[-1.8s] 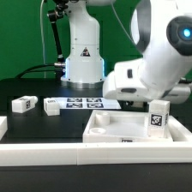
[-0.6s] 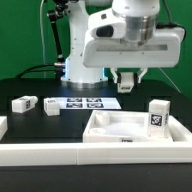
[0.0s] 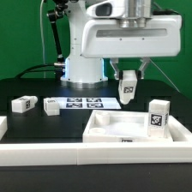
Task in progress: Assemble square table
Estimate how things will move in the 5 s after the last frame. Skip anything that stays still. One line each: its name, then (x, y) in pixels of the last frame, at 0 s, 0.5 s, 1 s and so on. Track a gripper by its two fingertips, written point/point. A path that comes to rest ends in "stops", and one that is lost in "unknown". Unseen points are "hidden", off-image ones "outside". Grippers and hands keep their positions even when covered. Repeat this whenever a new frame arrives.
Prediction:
white table leg: (128, 86) (119, 87) (111, 87) (103, 90) (95, 94) (93, 97) (93, 98) (94, 99) (97, 100) (99, 101) (97, 103)
gripper: (123, 79)/(136, 78) (115, 70)/(129, 70) (105, 77)/(120, 77) (95, 79)/(111, 79) (83, 79)/(98, 80) (87, 80)/(102, 82) (84, 82)/(100, 82) (84, 82)/(100, 83) (89, 81)/(105, 82) (91, 83)/(107, 84) (90, 86)/(106, 88)

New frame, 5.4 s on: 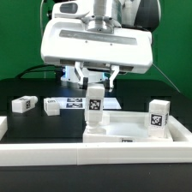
white table leg: (95, 106) (99, 106) (99, 102) (93, 104) (96, 107) (99, 110) (101, 113) (103, 115) (102, 115) (101, 114) (100, 114)
gripper: (87, 88)/(104, 90) (94, 89)/(110, 90) (93, 85)/(109, 87) (85, 85)/(101, 87) (90, 89)/(106, 91) (96, 92)/(112, 94) (97, 97)/(112, 99) (96, 97)/(112, 99) (90, 97)/(118, 99) (87, 96)/(122, 100) (81, 89)/(117, 93)

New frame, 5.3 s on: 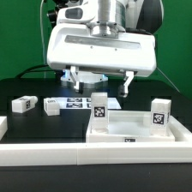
white table leg: (100, 114) (100, 114) (100, 114) (100, 114) (99, 114) (100, 114) (102, 114) (108, 115) stops
white table leg: (160, 118) (160, 118) (160, 118) (160, 118) (160, 118) (161, 117) (162, 116) (164, 114) stops
gripper: (84, 95)/(120, 97) (87, 99)/(122, 97) (88, 100)/(123, 97) (79, 102)/(114, 99) (86, 101)/(107, 100) (89, 101)/(105, 100) (93, 100)/(106, 102) (102, 100)/(110, 103) (104, 100)/(110, 104) (100, 99)/(120, 106) (97, 100)/(127, 104)

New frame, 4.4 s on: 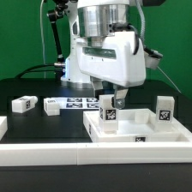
gripper: (101, 99)/(117, 106) (98, 99)/(127, 104) (92, 103)/(126, 103) (92, 104)/(126, 101) (94, 104)/(120, 101) (100, 103)/(115, 102) (101, 102)/(114, 104) (105, 101)/(114, 104) (108, 101)/(114, 105) (103, 100)/(122, 107) (98, 101)/(127, 105)

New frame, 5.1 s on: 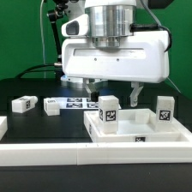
gripper: (97, 102)/(128, 105) (94, 104)/(129, 103) (93, 105)/(127, 103) (99, 104)/(120, 103) (102, 104)/(117, 104) (103, 104)/(116, 105) (108, 103)/(116, 106) (109, 103)/(113, 106) (102, 102)/(122, 107) (97, 103)/(127, 106) (94, 104)/(129, 106)

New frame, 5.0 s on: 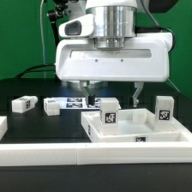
gripper: (94, 104)/(129, 106) (91, 106)/(127, 106) (101, 106)/(116, 106) (101, 106)/(116, 106) (101, 105)/(115, 107) (105, 105)/(114, 108) (109, 105)/(112, 108) (107, 105)/(112, 109) (98, 104)/(121, 109) (92, 105)/(124, 108) (92, 106)/(126, 108)

